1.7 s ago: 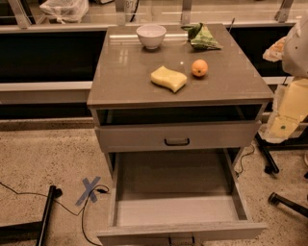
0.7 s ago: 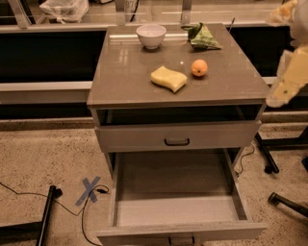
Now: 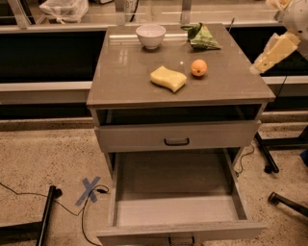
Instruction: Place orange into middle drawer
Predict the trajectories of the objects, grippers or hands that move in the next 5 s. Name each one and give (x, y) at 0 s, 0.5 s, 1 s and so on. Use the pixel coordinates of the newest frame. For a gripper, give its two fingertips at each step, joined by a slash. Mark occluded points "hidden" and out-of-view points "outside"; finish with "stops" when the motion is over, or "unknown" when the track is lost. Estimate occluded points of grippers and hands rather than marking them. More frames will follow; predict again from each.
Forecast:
orange: (199, 68) (199, 68) (199, 68) (199, 68) (199, 68) (199, 68) (199, 68) (199, 68) (199, 68) (196, 70) (208, 60)
robot gripper: (253, 71)/(267, 3) (246, 67)/(265, 6) (231, 67)/(251, 16) (213, 69)/(232, 28) (200, 74)/(217, 39) (191, 80)/(208, 46) (187, 82)/(205, 49) (185, 84)/(203, 51) (183, 83)/(198, 56) (185, 76)/(194, 60) (199, 64)/(204, 51)

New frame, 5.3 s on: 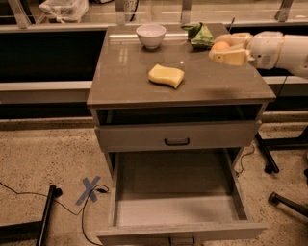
orange: (221, 50) (249, 52) (268, 76) (260, 88) (240, 124) (238, 131) (233, 152) (230, 162) (221, 166) (212, 175) (202, 184)
robot gripper: (211, 55)/(216, 40) (236, 59)/(242, 38) (254, 84)/(260, 61) (247, 94)/(253, 74) (228, 128)/(235, 112) (226, 136)/(233, 120) (223, 157)/(229, 141) (221, 167)/(226, 152) (212, 172)/(217, 156) (204, 181)/(206, 165) (195, 191)/(196, 174)

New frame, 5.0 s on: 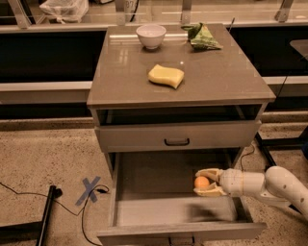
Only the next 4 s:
orange: (202, 184) (195, 189) (189, 194) (185, 198) (184, 201) stops
robot gripper: (195, 191)/(196, 174) (189, 197)/(189, 180) (183, 203)/(183, 186) (179, 207)/(178, 191) (179, 209)/(177, 194) (179, 209)/(177, 194) (179, 207)/(178, 192) (181, 214)/(180, 185) (184, 221)/(182, 178)

